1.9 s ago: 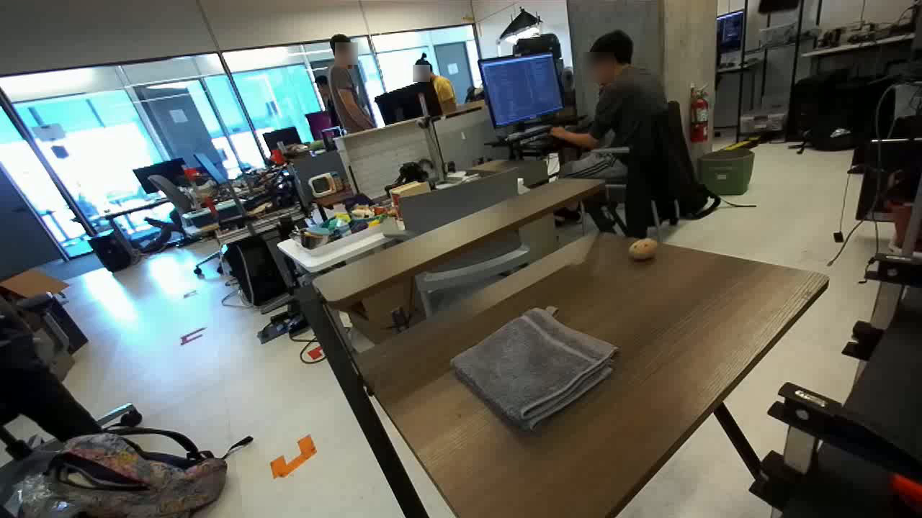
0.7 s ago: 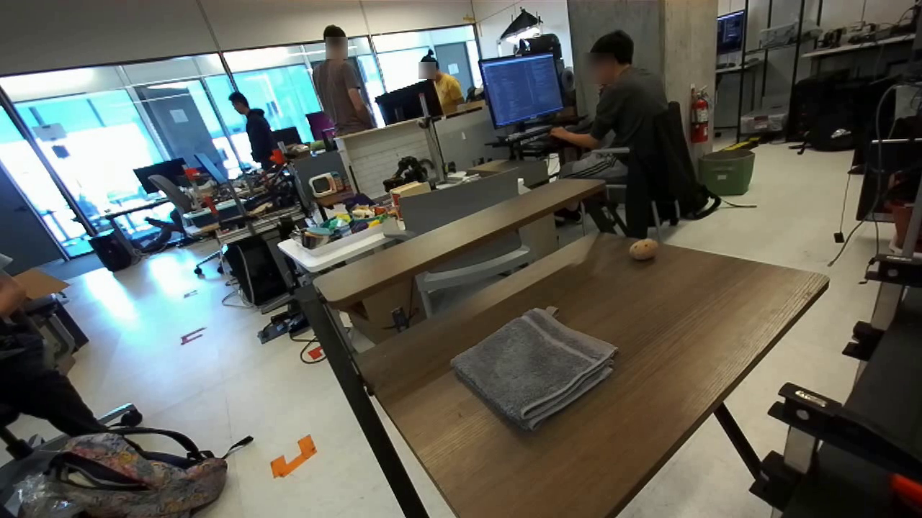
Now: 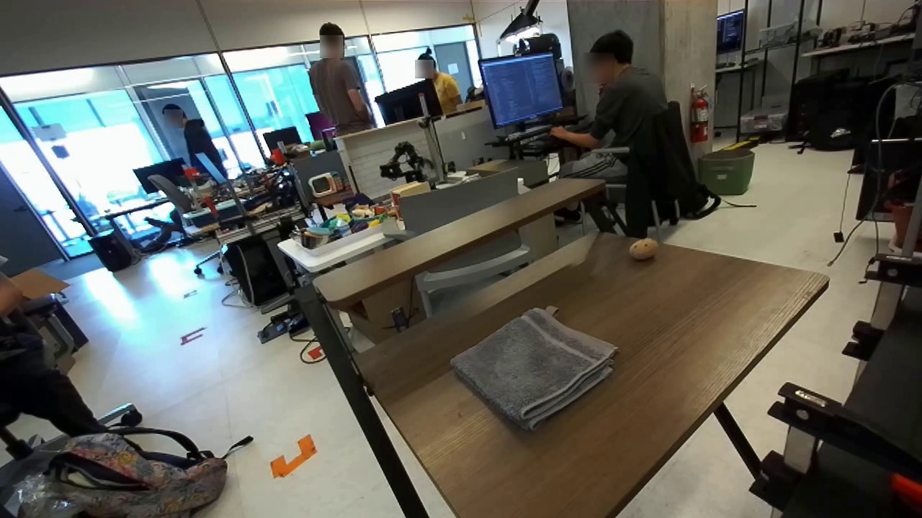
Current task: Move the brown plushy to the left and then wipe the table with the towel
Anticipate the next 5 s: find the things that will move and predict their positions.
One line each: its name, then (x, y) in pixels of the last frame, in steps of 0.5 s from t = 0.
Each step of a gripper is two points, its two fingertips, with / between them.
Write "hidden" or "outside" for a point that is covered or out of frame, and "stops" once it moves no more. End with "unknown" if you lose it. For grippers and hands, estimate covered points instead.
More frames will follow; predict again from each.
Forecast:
gripper: (526, 15)/outside (539, 26)/outside (614, 80)/(560, 81) (659, 124)/(604, 139) (657, 124)/(603, 138) (682, 173)/(633, 192) (653, 210)/(608, 216) (663, 221)/(617, 228) (666, 227)/(620, 234) (665, 230)/(619, 236) (684, 246)/(638, 253)

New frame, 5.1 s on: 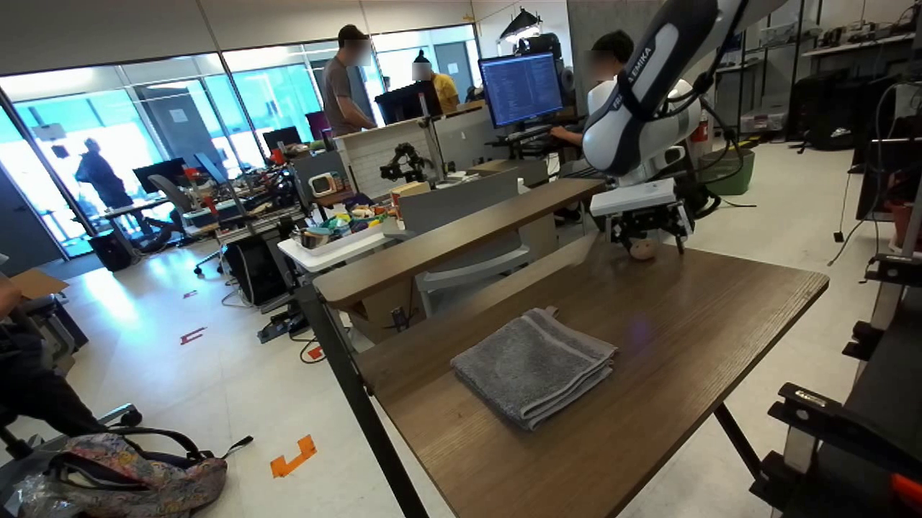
brown plushy: (643, 249) (647, 249) (641, 253) (642, 255) (644, 256) (647, 257) (650, 258) (605, 270) (560, 282) (516, 289) (524, 285)
gripper: (683, 251)/(637, 257) (671, 255)/(645, 259) (654, 261)/(651, 261) (658, 255)/(641, 257) (674, 240)/(629, 247) (677, 248)/(641, 254) (658, 254)/(650, 255) (648, 256)/(646, 257) (564, 277)/(562, 277) (518, 284)/(515, 284) (548, 282)/(528, 279)

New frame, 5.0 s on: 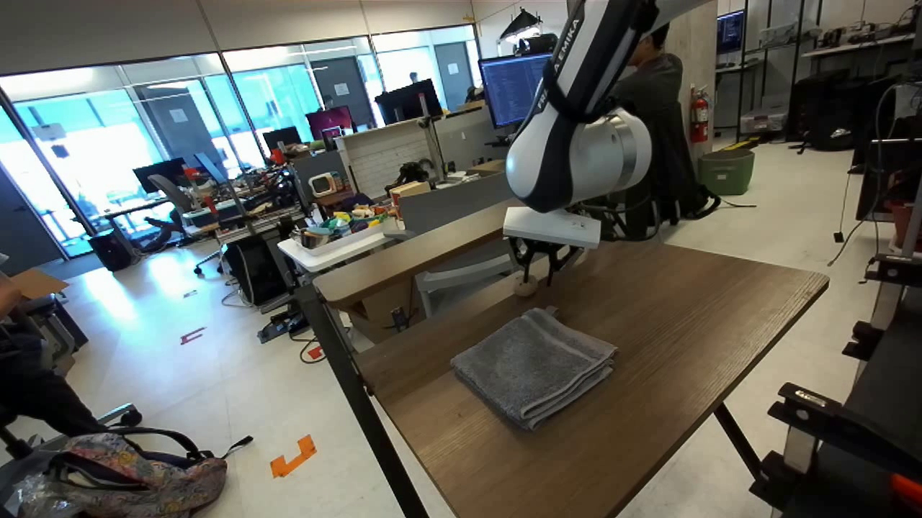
folded gray towel: (534, 367) (534, 367) (534, 367) (534, 367) (534, 367) (533, 368) (509, 376) (509, 376) (513, 376) (514, 359) (512, 359)
gripper: (548, 282)/(528, 279) (583, 255)/(535, 252) (623, 212)/(568, 222) (644, 227)/(589, 252) (643, 242)/(588, 265) (606, 336)/(549, 354) (531, 347)/(469, 362) (525, 324)/(468, 337) (560, 354)/(506, 373) (555, 320)/(503, 332) (545, 295)/(498, 298)

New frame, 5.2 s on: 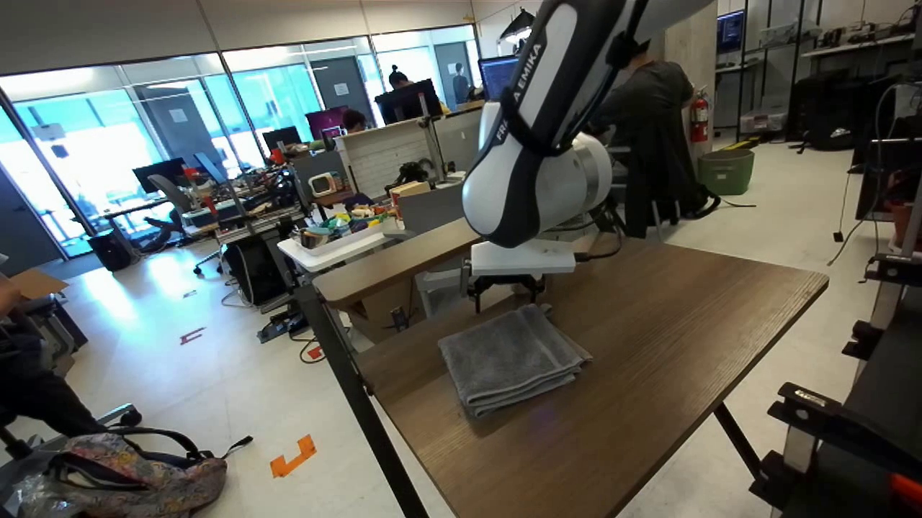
folded gray towel: (511, 360) (506, 370) (506, 370) (509, 374) (504, 368) (486, 344) (485, 338) (512, 358) (583, 351) (583, 335) (590, 293)
gripper: (529, 306)/(481, 309) (465, 285)/(408, 289) (500, 319)/(443, 327) (531, 366)/(474, 375) (529, 364)/(472, 372) (513, 335)/(465, 326) (498, 340)/(449, 335) (531, 352)/(478, 360) (598, 334)/(545, 354) (598, 330)/(545, 345) (613, 291)/(567, 294)

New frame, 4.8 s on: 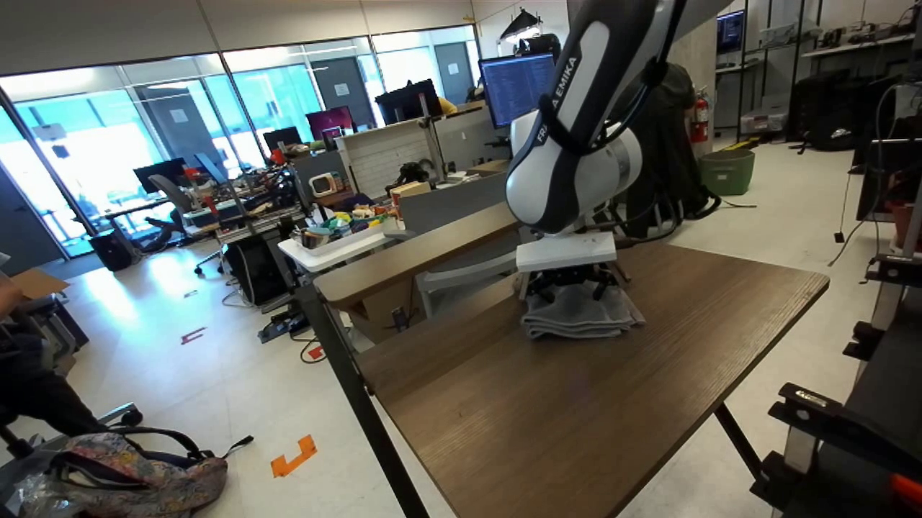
folded gray towel: (581, 307) (605, 273) (621, 282) (636, 294) (628, 324) (589, 378) (531, 396) (540, 364) (611, 317) (683, 303) (685, 311)
gripper: (602, 308)/(553, 314) (630, 273)/(587, 274) (644, 266)/(601, 280) (650, 271)/(607, 295) (642, 311)/(592, 329) (613, 368)/(556, 377) (543, 384)/(486, 374) (555, 356)/(500, 351) (623, 296)/(573, 307) (694, 266)/(647, 295) (696, 274)/(653, 309)

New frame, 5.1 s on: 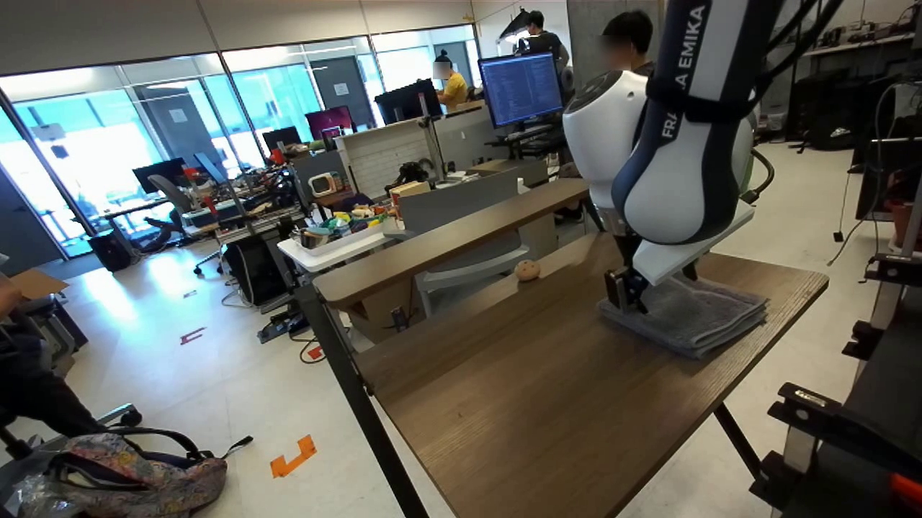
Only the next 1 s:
gripper: (690, 277)/(645, 310) (639, 279)/(586, 296) (580, 232)/(517, 230)

